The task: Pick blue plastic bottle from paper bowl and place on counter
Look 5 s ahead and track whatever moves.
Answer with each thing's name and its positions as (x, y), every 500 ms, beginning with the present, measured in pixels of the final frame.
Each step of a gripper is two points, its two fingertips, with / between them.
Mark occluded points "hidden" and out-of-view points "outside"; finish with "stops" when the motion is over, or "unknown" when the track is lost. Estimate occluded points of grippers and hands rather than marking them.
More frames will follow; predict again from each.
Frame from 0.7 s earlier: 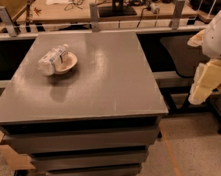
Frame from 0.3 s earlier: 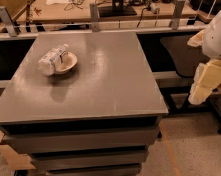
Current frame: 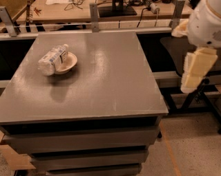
robot gripper with yellow fingers: (187, 91)/(173, 34) (148, 59)/(123, 13) (129, 45)/(98, 4) (119, 41)/(86, 2) (109, 36)/(75, 0) (87, 35)/(46, 5) (74, 41)/(29, 19) (73, 48)/(28, 29) (72, 55)/(28, 37) (72, 60)/(29, 43) (71, 64)/(35, 48)

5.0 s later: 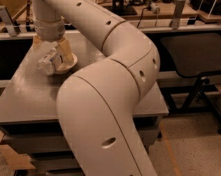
clear plastic bottle with blue and white label: (54, 59) (57, 59) (62, 55) (69, 48) (82, 48) (94, 53) (99, 58) (102, 61) (104, 65) (102, 65) (101, 65)
robot gripper with yellow fingers: (71, 64)/(35, 48) (68, 63)/(45, 53) (71, 58)/(54, 50) (78, 52)/(62, 44) (90, 52)/(75, 42) (101, 58)/(87, 48) (105, 63)/(92, 53) (107, 67)/(95, 56) (108, 70)/(97, 60) (109, 70)/(95, 57) (113, 71)/(93, 48)

